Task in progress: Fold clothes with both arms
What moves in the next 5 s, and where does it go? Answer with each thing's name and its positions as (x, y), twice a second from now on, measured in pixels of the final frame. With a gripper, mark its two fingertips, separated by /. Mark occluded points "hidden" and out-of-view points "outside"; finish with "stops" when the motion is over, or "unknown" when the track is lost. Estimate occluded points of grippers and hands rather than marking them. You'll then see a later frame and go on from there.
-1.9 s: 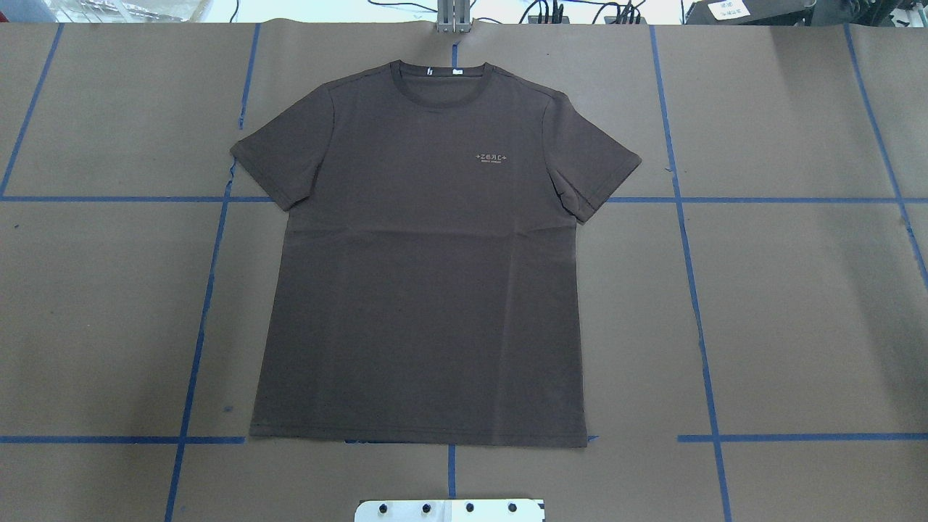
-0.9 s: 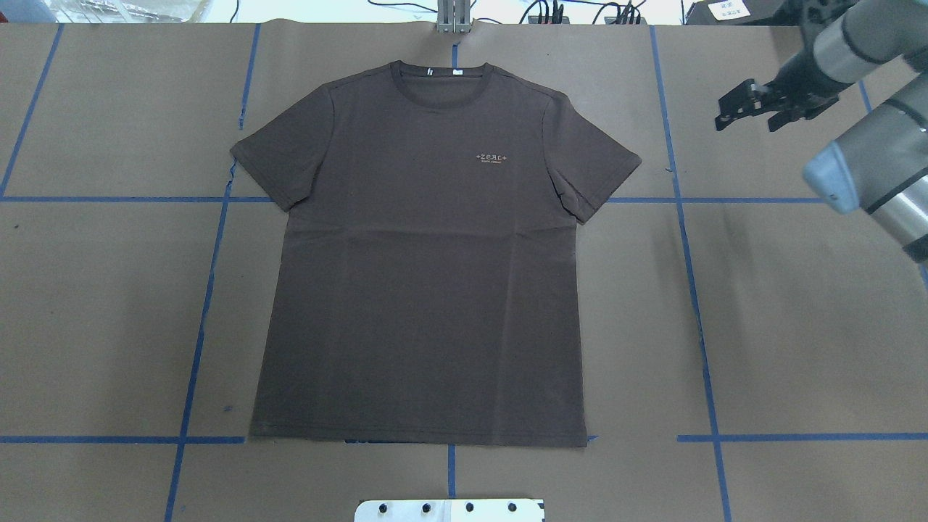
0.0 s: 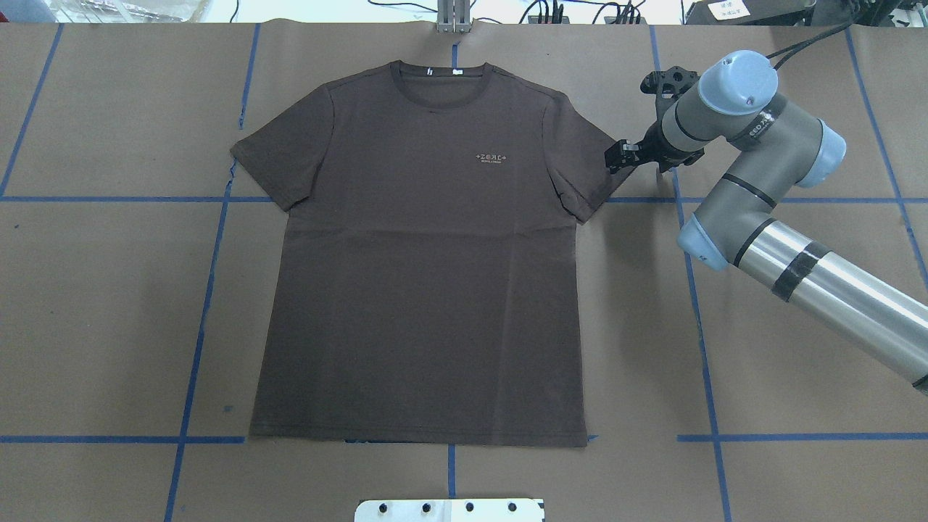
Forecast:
robot's left gripper: outside outside outside outside outside outside outside (49, 100)/(107, 100) (154, 140)/(205, 129) (205, 146)/(252, 137) (217, 151)/(262, 143)
robot's right gripper: (612, 169)/(657, 168) (615, 169)/(652, 168) (617, 166)/(635, 165) (605, 151)/(606, 151) (535, 125)/(536, 125) (485, 135)/(486, 135) (472, 135)/(501, 132) (513, 135)/(567, 136) (551, 150)/(606, 152) stops

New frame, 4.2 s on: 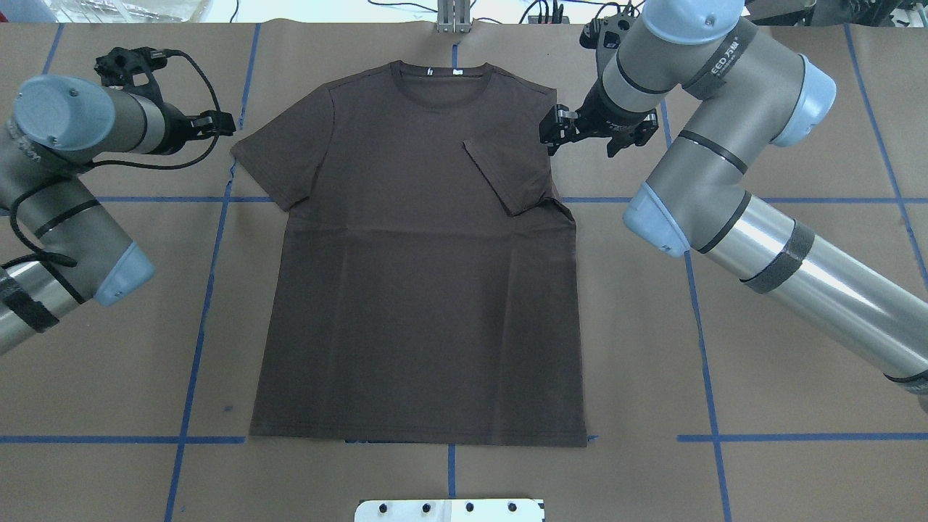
robot's left gripper: (178, 142)/(227, 131) (211, 147)/(258, 139) (221, 153)/(264, 146) (232, 153)/(257, 150) (252, 148)/(253, 148) (306, 114)/(307, 114) (361, 110)/(362, 110) (375, 127)/(400, 121) (358, 152)/(408, 143) (301, 200)/(356, 192) (285, 218)/(341, 209)
robot's right gripper: (552, 151)/(606, 153) (549, 151)/(603, 152) (548, 150)/(602, 152) (547, 150)/(601, 151) (547, 150)/(601, 151) (548, 150)/(602, 152) (550, 151)/(604, 153) (551, 153)/(605, 154) (544, 176)/(598, 179) (529, 293)/(584, 303) (535, 401)/(591, 413)

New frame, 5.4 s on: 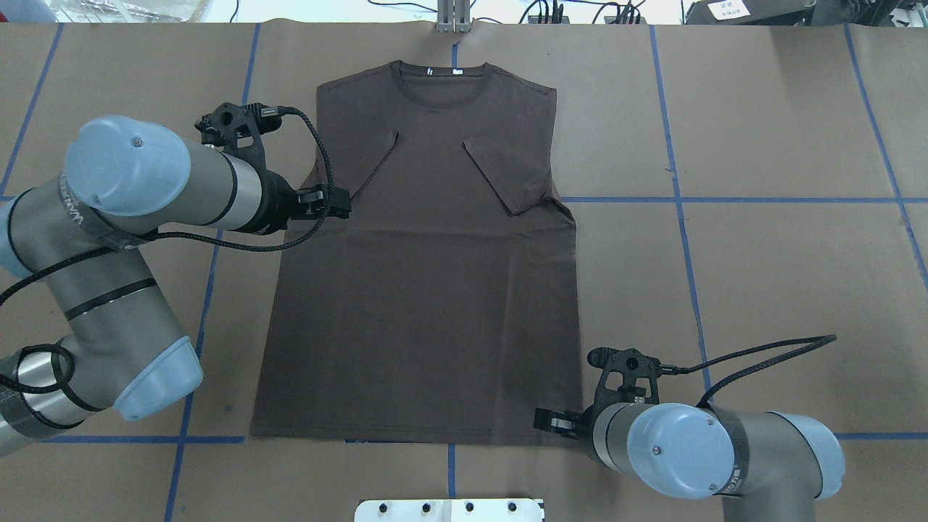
robot's left gripper: (288, 221)/(344, 211) (289, 221)/(344, 212) (288, 222)/(344, 212) (289, 223)/(344, 213) (289, 224)/(345, 214) (289, 224)/(345, 214) (288, 224)/(344, 214) (288, 224)/(344, 214) (291, 254)/(346, 243) (261, 368)/(316, 349) (255, 421)/(305, 398)
robot's right gripper: (549, 421)/(606, 432) (547, 429)/(604, 440) (556, 433)/(594, 440) (567, 437)/(582, 440) (556, 437)/(600, 446) (555, 438)/(612, 449) (562, 436)/(603, 444) (579, 438)/(581, 439) (576, 421)/(577, 422) (576, 416)/(577, 416) (574, 413)/(575, 413)

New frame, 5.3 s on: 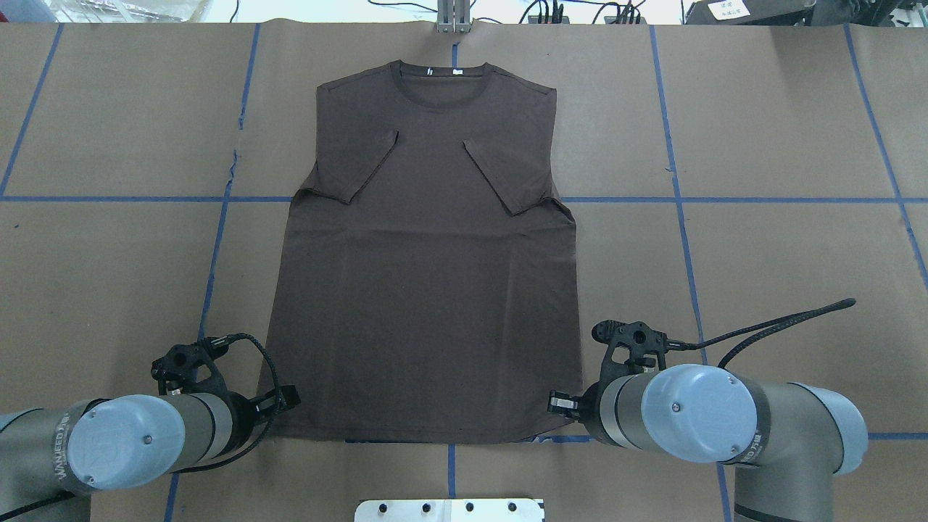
dark brown T-shirt: (426, 261) (426, 261) (426, 261) (426, 261) (426, 261) (428, 266) (434, 302) (441, 329) (440, 296) (437, 253) (436, 228)
robot's left gripper: (242, 424)/(291, 401) (231, 429)/(280, 407) (235, 429)/(278, 410) (254, 422)/(263, 417) (261, 420)/(261, 419) (260, 426)/(261, 426) (266, 477)/(266, 477) (267, 505)/(268, 505) (275, 442)/(275, 442) (263, 295)/(264, 295) (271, 207)/(272, 207)
robot's right gripper: (573, 412)/(575, 412) (573, 411)/(574, 411) (573, 410)/(575, 410) (574, 409)/(575, 409) (575, 405)/(577, 406) (584, 405)/(586, 405) (613, 455)/(615, 455) (631, 498)/(633, 498) (603, 409)/(604, 409) (578, 247)/(579, 247) (589, 162)/(590, 162)

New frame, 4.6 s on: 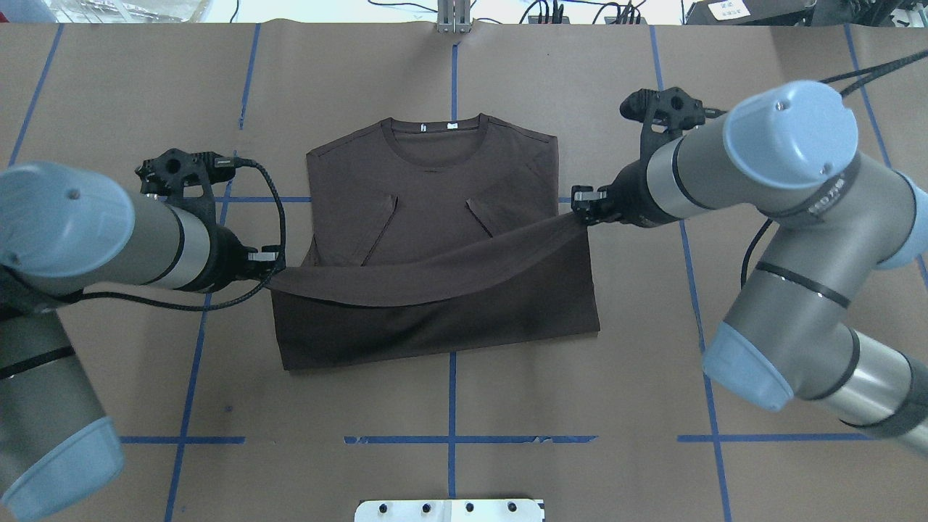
dark brown T-shirt: (436, 244) (436, 225) (436, 218) stops
robot's left gripper: (265, 275)/(266, 275) (268, 194)/(269, 194) (263, 162)/(263, 162) (277, 153)/(277, 153) (280, 147)/(280, 147) (286, 143)/(287, 143) (290, 141)/(291, 140) (274, 138)/(309, 134) (266, 135)/(318, 129) stops
robot's right gripper: (583, 222)/(584, 222) (586, 155)/(588, 155) (583, 127)/(584, 128) (563, 107)/(565, 108) (563, 105)/(564, 105) (564, 100)/(565, 100) (560, 104)/(563, 105) (548, 117)/(583, 124) (566, 195)/(614, 205) (559, 258)/(608, 265) (560, 263)/(606, 269)

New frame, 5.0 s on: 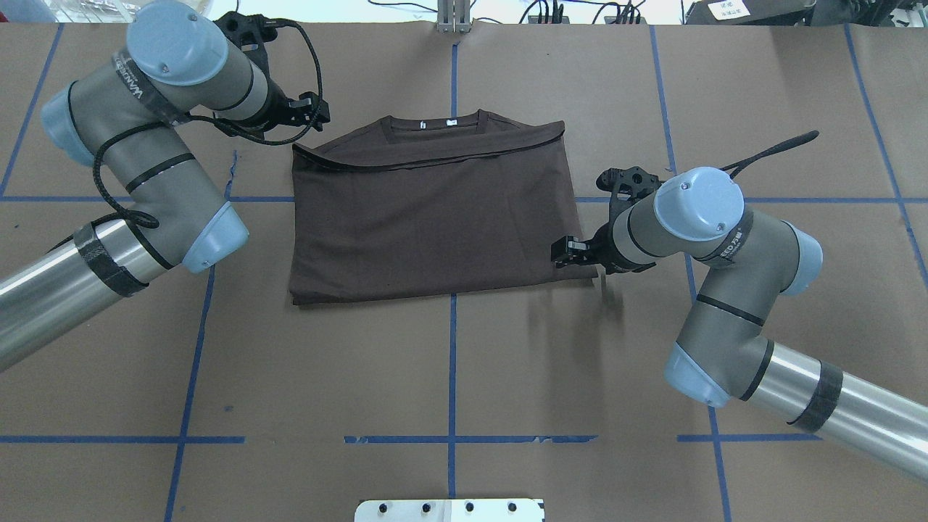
dark brown T-shirt: (438, 212) (438, 212) (438, 212) (489, 252) (552, 331) (570, 357) (570, 357) (570, 357) (570, 357) (570, 357) (562, 351)
robot's left gripper: (264, 134)/(318, 127) (259, 137)/(312, 130) (259, 137)/(312, 130) (262, 131)/(316, 123) (265, 128)/(318, 120) (280, 152)/(335, 141) (349, 326)/(401, 302) (371, 394)/(419, 368) (377, 390)/(415, 369) (393, 372)/(396, 370) (384, 340)/(384, 340)
robot's right gripper: (560, 263)/(606, 269) (567, 267)/(596, 270) (584, 267)/(585, 267) (636, 343)/(637, 343) (684, 480)/(686, 480) (652, 511)/(686, 506) (616, 411)/(672, 413) (604, 374)/(659, 380) (604, 371)/(659, 376) stops

